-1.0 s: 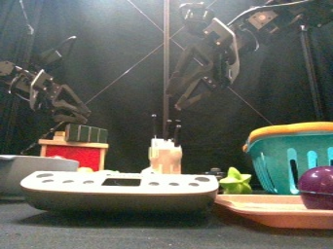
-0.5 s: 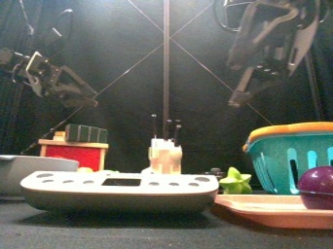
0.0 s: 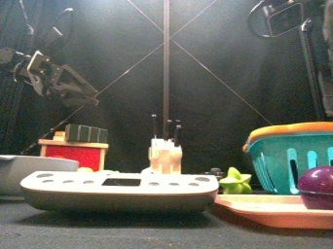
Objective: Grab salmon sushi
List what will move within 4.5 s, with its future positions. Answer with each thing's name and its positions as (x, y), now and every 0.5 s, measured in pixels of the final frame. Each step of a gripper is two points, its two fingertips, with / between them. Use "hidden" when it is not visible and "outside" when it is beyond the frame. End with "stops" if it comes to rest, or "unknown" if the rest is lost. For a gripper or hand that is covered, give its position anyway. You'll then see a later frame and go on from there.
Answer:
right gripper: outside outside outside outside outside outside (326, 189)/(314, 186) (329, 190)/(316, 187) (331, 193)/(324, 189) (331, 195)/(329, 191)

